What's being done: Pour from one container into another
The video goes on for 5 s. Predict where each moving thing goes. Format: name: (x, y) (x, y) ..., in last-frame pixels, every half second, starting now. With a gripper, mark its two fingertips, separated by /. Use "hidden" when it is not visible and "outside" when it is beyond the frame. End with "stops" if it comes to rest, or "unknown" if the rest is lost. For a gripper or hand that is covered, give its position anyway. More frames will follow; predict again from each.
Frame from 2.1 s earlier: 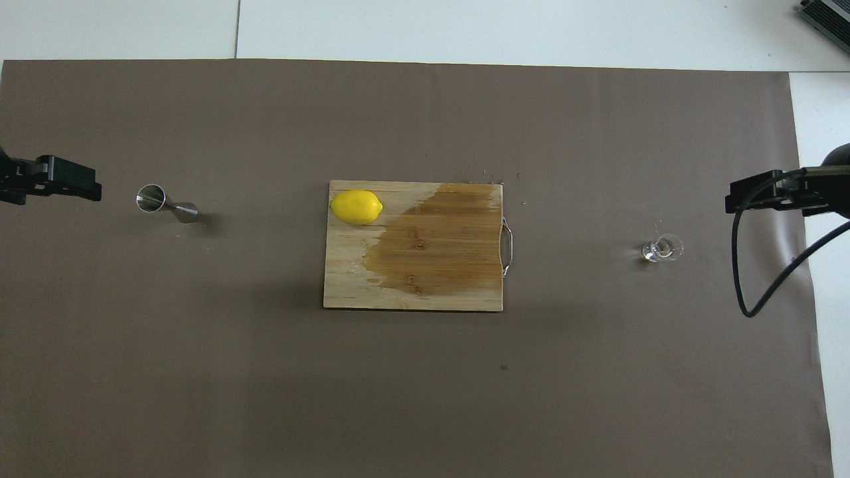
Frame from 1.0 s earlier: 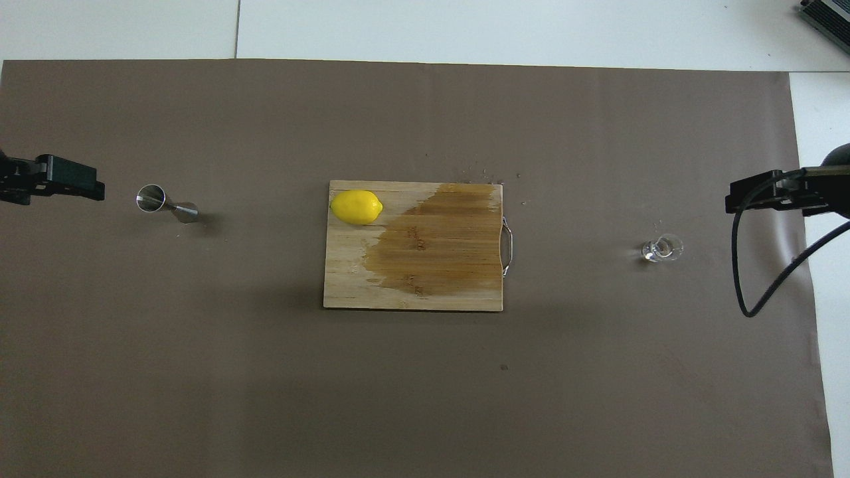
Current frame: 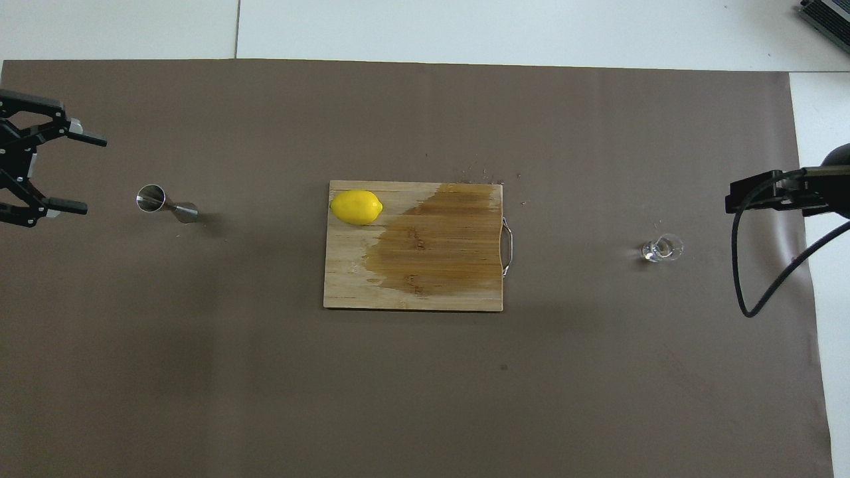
robot's left gripper: (100, 141)/(84, 204) (109, 131)/(100, 199) (109, 136)/(104, 198) (112, 141)/(110, 201) (118, 155)/(116, 209) (124, 157)/(122, 209) (133, 161)/(131, 211) (134, 168)/(130, 217) (143, 171)/(139, 219) (148, 174)/(143, 222) (150, 174)/(145, 222)
robot's right gripper: (805, 206)/(732, 204) (805, 206)/(732, 204) (805, 206)/(732, 204) (805, 206)/(732, 204) (805, 206)/(732, 204) (805, 206)/(732, 204) (805, 206)/(732, 204) (805, 206)/(732, 204) (805, 206)/(732, 204) (812, 202)/(739, 198) (845, 227)/(766, 217)

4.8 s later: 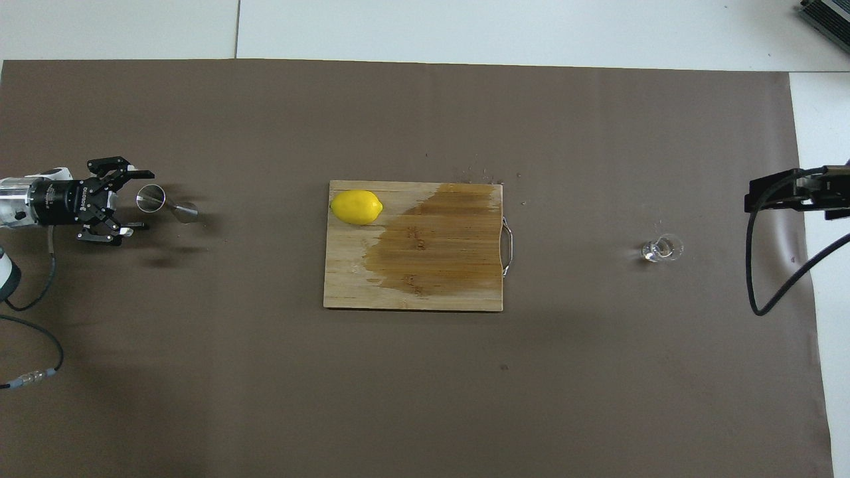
steel jigger: (166, 204) (166, 204) (166, 204) (166, 204) (166, 204) (166, 202) (166, 200) (169, 197) (180, 184) (212, 156) (269, 149)
robot's left gripper: (149, 175)/(145, 223) (157, 170)/(151, 218) (154, 171)/(148, 219) (152, 175)/(147, 220) (153, 176)/(149, 214) (155, 179)/(152, 210) (156, 182)/(154, 207) (157, 180)/(156, 205) (166, 164)/(164, 190) (192, 131)/(192, 160) (257, 127)/(258, 157)
robot's right gripper: (828, 208)/(752, 202) outside/(779, 225) outside/(777, 226) outside/(777, 226) outside/(777, 226) outside/(777, 226) outside/(777, 226) outside/(777, 226) outside/(777, 226) outside/(782, 226) outside/(808, 231)

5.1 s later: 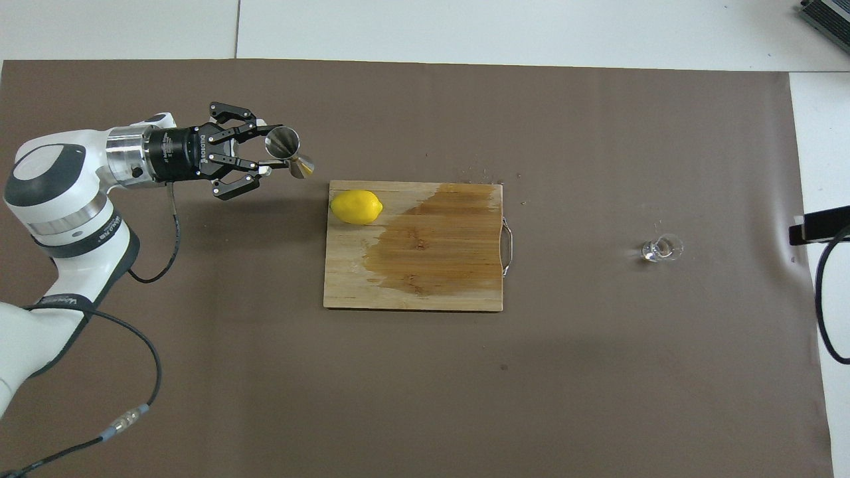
steel jigger: (288, 150) (356, 164) (398, 185) (424, 207) (418, 214) (416, 216) stops
small clear glass: (663, 248) (663, 248) (663, 248) (663, 248) (663, 248) (663, 248) (663, 248) (663, 248) (662, 246) (662, 244) (653, 234)
robot's left gripper: (283, 130)/(285, 159) (352, 143)/(355, 172) (393, 167)/(398, 194) (421, 190)/(427, 217) (412, 196)/(419, 222) (409, 198)/(416, 223) (410, 203)/(418, 227) (411, 205)/(418, 230) (412, 208)/(419, 232) (407, 203)/(418, 240) (401, 198)/(415, 247)
robot's right gripper: outside/(796, 236) (847, 228)/(796, 256) (832, 227)/(804, 272) (771, 218)/(757, 266) (724, 225)/(720, 271) (681, 231)/(682, 276) (664, 228)/(666, 272) (660, 219)/(661, 263) (656, 223)/(657, 258) (652, 230)/(653, 252) (654, 219)/(654, 242)

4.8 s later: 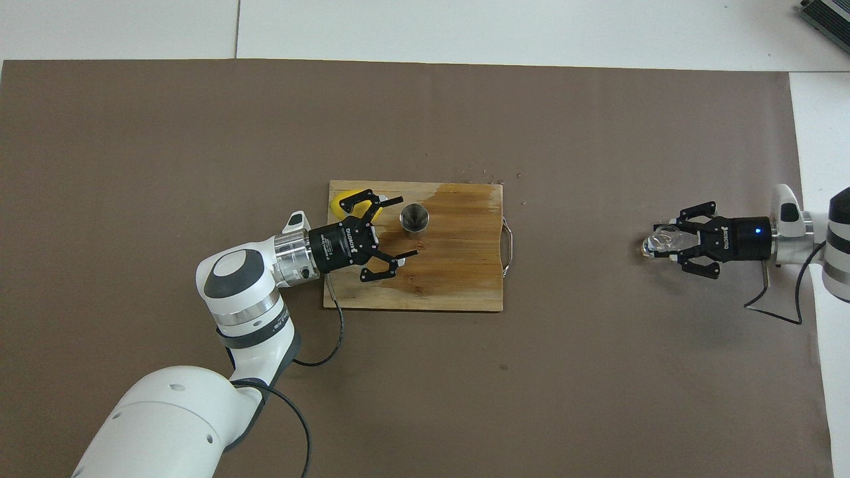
small clear glass: (663, 243) (643, 224) (624, 205) (593, 185) (531, 178) (492, 183) (460, 184) (446, 198) (437, 210) (434, 216) (434, 221)
robot's left gripper: (402, 199)/(416, 247) (389, 193)/(402, 242) (304, 186)/(308, 238) (227, 189)/(214, 242) (162, 203)/(126, 241) (124, 179)/(72, 193) (136, 159)/(80, 164) (126, 160)/(67, 171) (130, 165)/(68, 175) (120, 170)/(56, 180) (87, 196)/(18, 206)
robot's right gripper: (653, 228)/(653, 251) (657, 205)/(657, 229) (646, 186)/(647, 214) (579, 171)/(579, 200) (522, 167)/(519, 195) (483, 171)/(479, 200) (460, 171)/(455, 199) (444, 185)/(439, 213) (435, 202)/(432, 229) (437, 205)/(433, 232) (437, 210)/(433, 237)

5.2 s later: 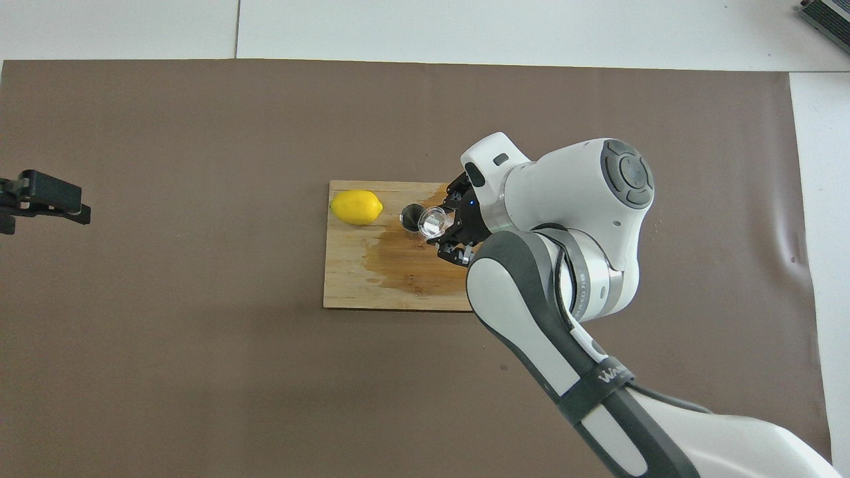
robot's left gripper: (81, 215)/(10, 225) (92, 239)/(24, 249) (93, 234)/(25, 243) (80, 212)/(9, 222) stops

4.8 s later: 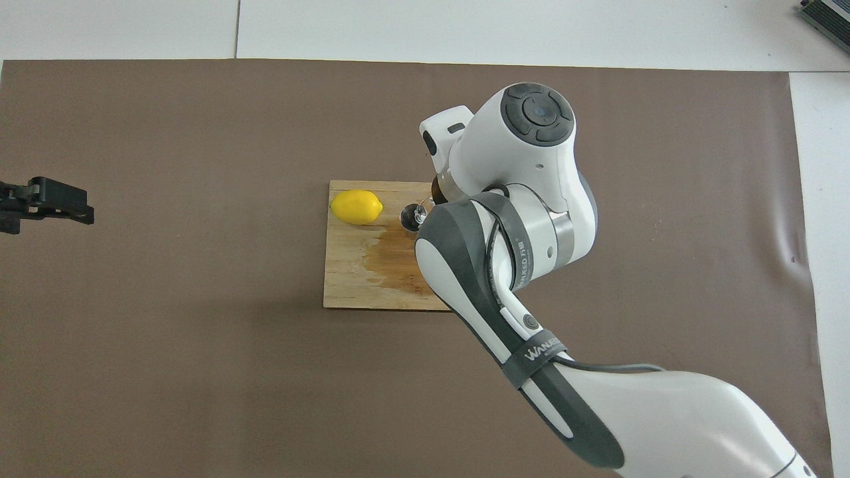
small clear glass: (428, 212) (427, 213) (424, 213) (422, 214) (422, 213) (440, 188) (482, 146) (576, 159) (633, 219) (656, 226) (670, 226)
robot's right gripper: (436, 203)/(429, 228) (436, 203)/(430, 228) (435, 203)/(428, 228) (430, 207)/(423, 232) (431, 204)/(425, 229) (435, 193)/(427, 219) (485, 138)/(478, 164) (572, 147)/(569, 172) (620, 211)/(622, 236) (640, 228)/(643, 252) (662, 211)/(663, 235)

